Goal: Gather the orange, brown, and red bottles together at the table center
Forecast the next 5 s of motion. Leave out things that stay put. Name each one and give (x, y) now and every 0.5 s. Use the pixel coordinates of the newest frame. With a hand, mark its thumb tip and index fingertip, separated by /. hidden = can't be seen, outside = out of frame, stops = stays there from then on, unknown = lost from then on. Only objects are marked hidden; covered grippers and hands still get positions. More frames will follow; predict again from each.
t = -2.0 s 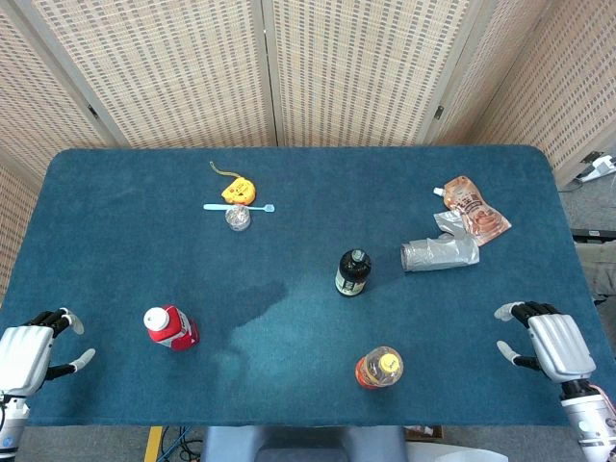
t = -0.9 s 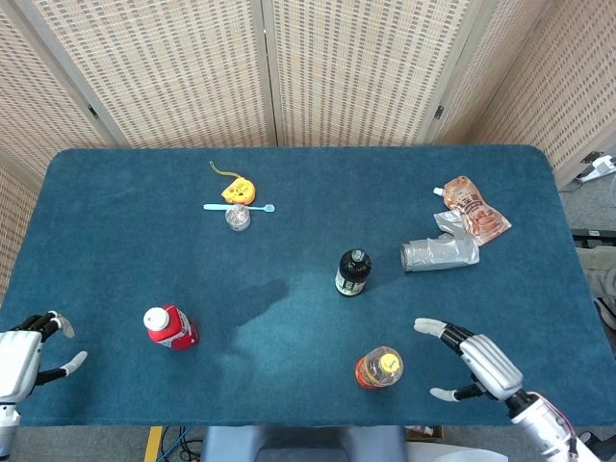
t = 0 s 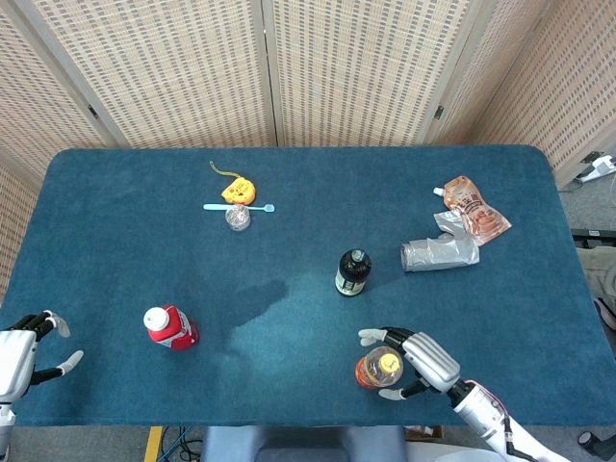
orange drink bottle with yellow cap: (379, 368) (376, 366) (347, 346) (317, 329) (297, 315) (284, 306) (280, 296) (280, 293) stops
right robot hand: (379, 392)/(359, 334) (368, 382)/(361, 349) (338, 361)/(331, 329) (310, 344)/(303, 309) (290, 330)/(284, 295) (276, 320)/(271, 285) (271, 311)/(267, 275) (272, 307)/(269, 271) (274, 306)/(268, 262) (275, 307)/(263, 249) (276, 308)/(261, 245)

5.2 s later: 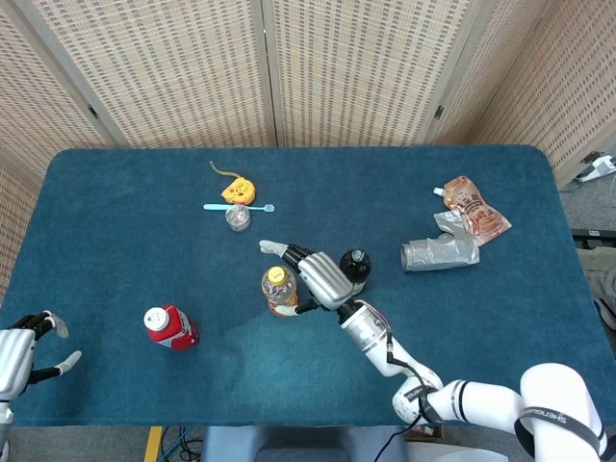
dark brown bottle: (353, 272) (353, 272) (353, 272) (353, 272) (353, 272) (353, 272) (353, 272) (353, 272) (353, 275) (343, 276) (330, 278)
right robot hand: (276, 308)/(260, 244) (294, 307)/(270, 242) (337, 297)/(313, 231) (380, 292)/(367, 222) (400, 294)/(401, 226) (387, 294)/(391, 233) (366, 294)/(371, 240) (347, 295)/(350, 244) (341, 292)/(342, 255) (331, 293)/(331, 256) (320, 295)/(318, 259)

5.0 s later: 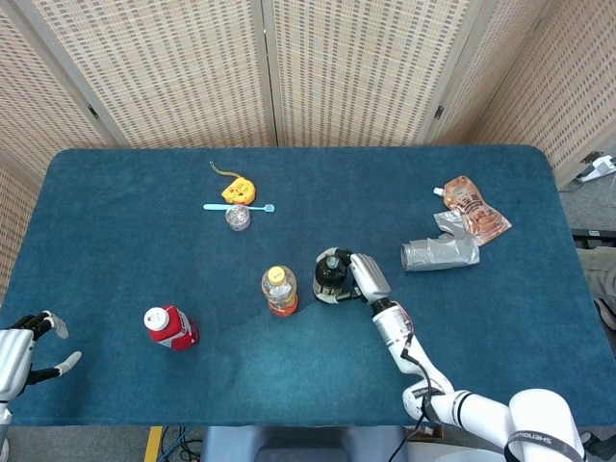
left robot hand: (80, 353)/(66, 336) (81, 353)/(67, 337) (85, 355)/(72, 338) (92, 357)/(80, 340) (99, 357)/(88, 338) (106, 355)/(96, 333) (119, 356)/(105, 313) (139, 360)/(122, 293) (162, 360)/(149, 294) (178, 354)/(166, 293) (182, 352)/(173, 303)
right robot hand: (320, 295)/(318, 259) (322, 297)/(325, 233) (343, 294)/(339, 228) (390, 304)/(377, 239) (439, 324)/(426, 264) (474, 346)/(461, 291) (482, 363)/(469, 307) stops

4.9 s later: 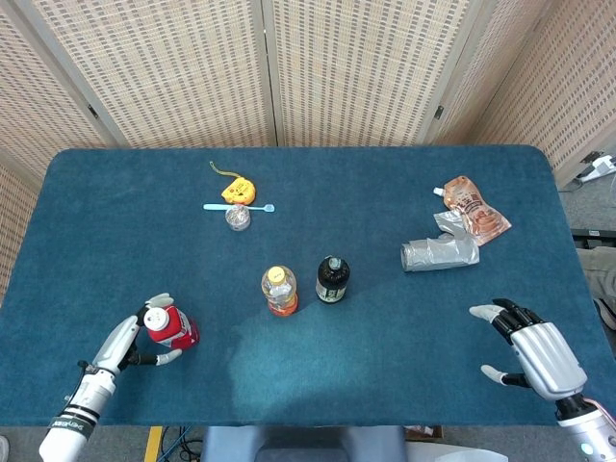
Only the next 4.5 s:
red bottle with white cap: (171, 327) (175, 337) (186, 325) (201, 317) (211, 309) stops
left robot hand: (181, 351)/(172, 299) (187, 353)/(177, 316) (197, 343)/(188, 304) (212, 333)/(203, 295) (222, 325)/(213, 288) (225, 324)/(218, 287) (226, 325)/(218, 281) (222, 325)/(214, 273) (202, 330)/(190, 269) (173, 333)/(161, 269)

